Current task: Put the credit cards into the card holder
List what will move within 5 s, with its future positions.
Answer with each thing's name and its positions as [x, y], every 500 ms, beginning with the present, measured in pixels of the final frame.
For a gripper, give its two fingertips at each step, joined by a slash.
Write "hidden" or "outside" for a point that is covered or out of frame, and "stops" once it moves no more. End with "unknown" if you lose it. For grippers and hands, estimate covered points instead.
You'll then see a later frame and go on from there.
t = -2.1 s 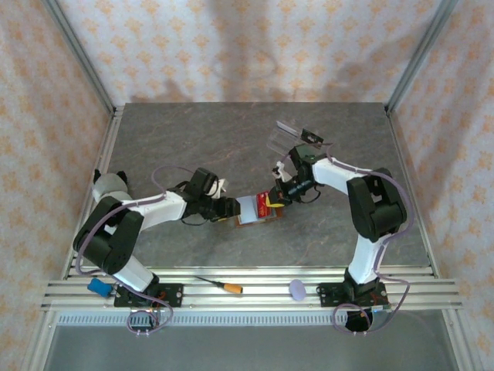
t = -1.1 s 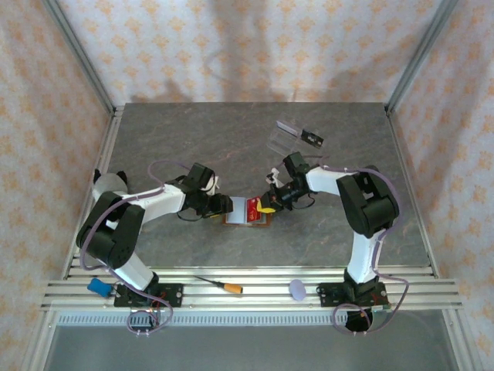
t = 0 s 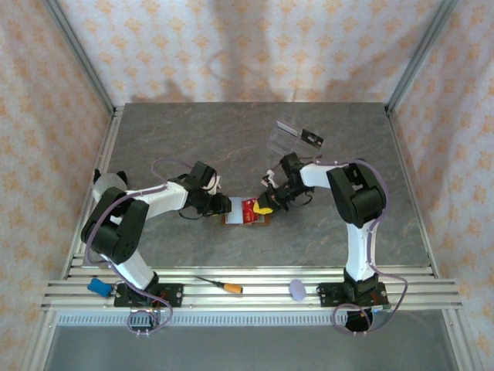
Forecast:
red credit card: [249, 211] [248, 209] [247, 207] [242, 206] [235, 206] [231, 207] [230, 208] stops
robot's left gripper: [223, 211]/[230, 210] [222, 211]/[229, 210] [222, 210]/[228, 209] [221, 210]/[227, 209] [218, 210]/[223, 209] [217, 210]/[223, 209] [216, 210]/[222, 209] [215, 212]/[220, 211] stops
robot's right gripper: [255, 211]/[255, 211] [253, 209]/[253, 209] [252, 206]/[252, 206] [247, 207]/[247, 207] [240, 207]/[240, 207] [236, 207]/[237, 208] [233, 207]/[235, 209] [232, 209]/[236, 210] [235, 209]/[238, 210] stops

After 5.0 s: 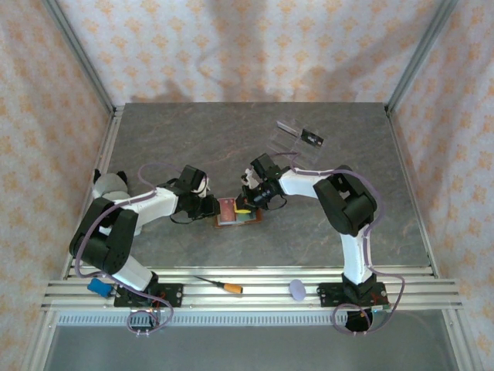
black VIP credit card: [312, 138] [312, 138] [312, 138] hidden hidden [311, 139] [301, 145] [284, 158] hidden hidden hidden
clear acrylic card stand: [296, 145] [296, 145] [296, 145] [296, 145] [296, 145] [295, 145] [287, 148] [273, 156] [274, 156] stops
robot's left gripper: [215, 213]/[219, 212] [210, 213]/[219, 211] [206, 206]/[217, 202] [199, 203]/[211, 199] [195, 217]/[207, 213] [194, 216]/[206, 213] [195, 218]/[207, 214] [199, 214]/[211, 209] [201, 213]/[213, 208] [204, 214]/[216, 210] [206, 218]/[218, 214]
robot's right gripper: [235, 211]/[235, 211] [234, 211]/[235, 211] [235, 203]/[240, 204] [271, 163]/[279, 165] [316, 125]/[326, 129] [320, 130]/[329, 134] [310, 141]/[314, 143] [292, 165]/[297, 168] [288, 151]/[302, 152] [289, 162]/[304, 157] [297, 158]/[305, 155]

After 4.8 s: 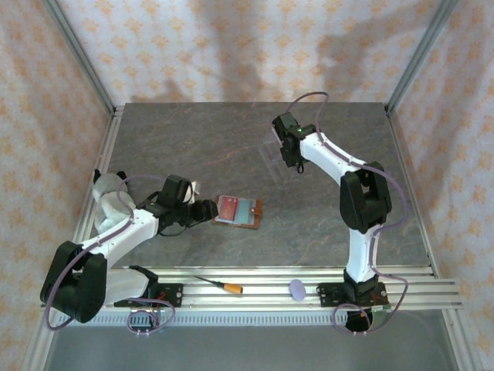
black VIP credit card: hidden hidden hidden [282, 158] [285, 155] [275, 155] [254, 163] [249, 169] [248, 173] [244, 184] [234, 203]
clear acrylic card stand: [277, 158] [279, 157] [282, 156] [283, 156] [284, 156] [286, 154] stops
robot's left gripper: [206, 217]/[217, 212] [207, 217]/[219, 213] [208, 217]/[220, 214] [208, 218]/[220, 214] [212, 206]/[223, 202] [224, 191]/[233, 186] [237, 177]/[241, 171] [240, 176]/[243, 172] [242, 175]/[243, 175] [241, 184]/[241, 184] [230, 205]/[231, 205]
robot's right gripper: [295, 159]/[306, 156] [298, 155]/[300, 154] [297, 157]/[299, 156] [299, 158]/[299, 158] [297, 152]/[297, 152] [288, 153]/[288, 153] [260, 171]/[260, 171] [257, 172]/[257, 172] [256, 177]/[256, 177] [254, 181]/[262, 186] [257, 201]/[271, 205]

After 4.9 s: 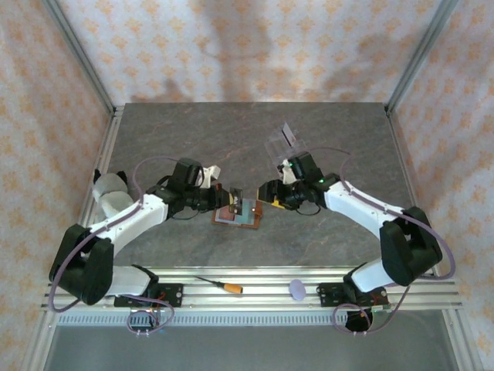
black VIP credit card: [236, 201] [228, 210] [229, 211] [229, 211] [229, 211] [229, 211] [230, 211] [230, 210] [231, 211] stops
robot's left gripper: [232, 201]/[232, 201] [227, 208]/[227, 208] [227, 210]/[227, 210] [228, 210]/[228, 210] stops
robot's right gripper: [259, 198]/[271, 202] [253, 208]/[267, 211] [254, 211]/[267, 213] stops

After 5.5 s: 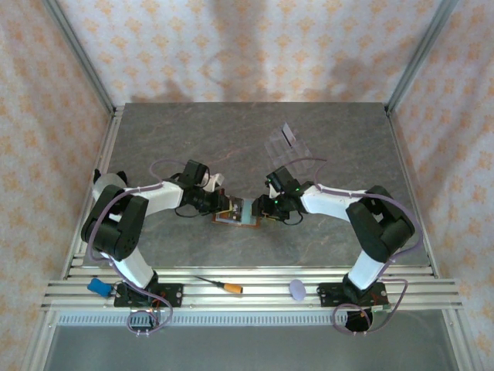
black VIP credit card: [235, 209] [237, 211] [234, 210] [235, 210] [236, 210] hidden hidden hidden hidden hidden [248, 209]
robot's left gripper: [231, 209]/[231, 209] [233, 210]/[233, 210] [228, 209]/[234, 208] [218, 203]/[222, 202] [216, 207]/[217, 207] [217, 207]/[219, 207] [217, 208]/[219, 207] [217, 209]/[218, 209] [216, 210]/[217, 210] [214, 215]/[215, 215] [212, 216]/[216, 214]
robot's right gripper: [254, 213]/[265, 215] [253, 212]/[265, 215] [251, 208]/[273, 211] [245, 208]/[270, 208] [229, 207]/[254, 202] [232, 206]/[258, 200] [241, 208]/[266, 202] [239, 206]/[265, 199] [243, 208]/[268, 202] [245, 207]/[271, 202] [248, 202]/[271, 199]

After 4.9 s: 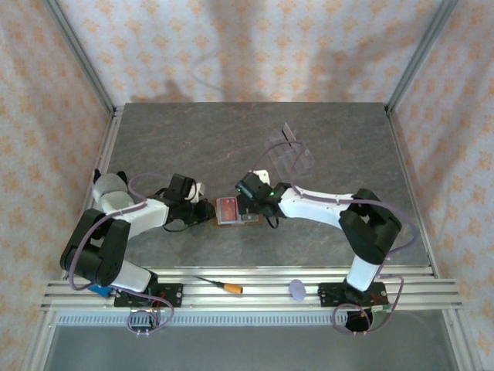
red credit card: [228, 209] [227, 209] [224, 210] [215, 210] [207, 211] [207, 211] [207, 211] [211, 209] hidden hidden hidden
black VIP credit card: [249, 209] [248, 209] [244, 210] [236, 211] [227, 212] [227, 212] [227, 212] [228, 211] hidden hidden hidden
brown leather card holder: [238, 210] [237, 211] [234, 211] [225, 212] [216, 213] [216, 213] [216, 213] [220, 211] [222, 210] stops
robot's left gripper: [213, 216]/[216, 215] [210, 218]/[216, 215] [210, 219]/[216, 216] [218, 209]/[223, 206] [207, 206]/[218, 201] [189, 218]/[205, 211] [192, 219]/[206, 212] [201, 212]/[211, 207] [214, 207]/[223, 203] [218, 210]/[225, 207] [216, 212]/[222, 210]
robot's right gripper: [246, 203]/[271, 199] [254, 205]/[266, 203] [256, 208]/[257, 207] [244, 209]/[245, 209] [241, 210]/[242, 210] [243, 210]/[244, 210] [244, 210]/[244, 210] [244, 210]/[244, 210] [241, 211]/[241, 211] [241, 213]/[246, 212] [245, 209]/[248, 208]

